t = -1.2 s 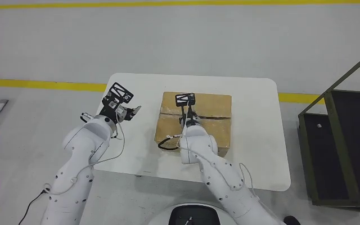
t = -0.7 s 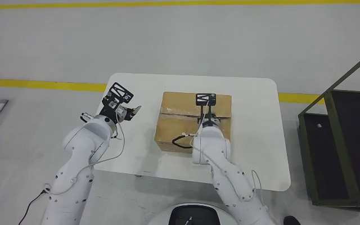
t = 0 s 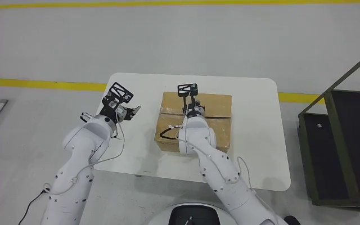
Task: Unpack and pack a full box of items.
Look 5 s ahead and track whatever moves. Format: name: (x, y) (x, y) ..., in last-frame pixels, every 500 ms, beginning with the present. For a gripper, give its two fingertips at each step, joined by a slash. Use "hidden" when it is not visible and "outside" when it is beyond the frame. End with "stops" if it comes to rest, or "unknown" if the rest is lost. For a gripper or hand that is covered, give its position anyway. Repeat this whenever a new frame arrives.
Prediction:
right gripper: (194, 101)/(197, 101) (209, 108)/(212, 108) (209, 98)/(212, 98) (208, 100)/(211, 100) (208, 106)/(211, 106) (198, 96)/(201, 96) (180, 107)/(183, 107) (173, 113)/(176, 113) (169, 108)/(171, 108) (177, 106)/(180, 106) (189, 113)/(192, 113)

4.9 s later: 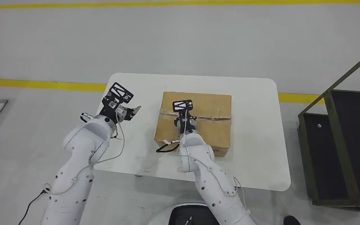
right gripper: (184, 114)/(187, 114) (204, 111)/(207, 111) (214, 112)/(217, 112) (217, 111)/(220, 111) (204, 114)/(207, 114) (205, 112)/(207, 112) (203, 114)/(206, 114) (221, 107)/(224, 107) (236, 104)/(239, 104) (273, 111)/(279, 110) (269, 111)/(284, 111)

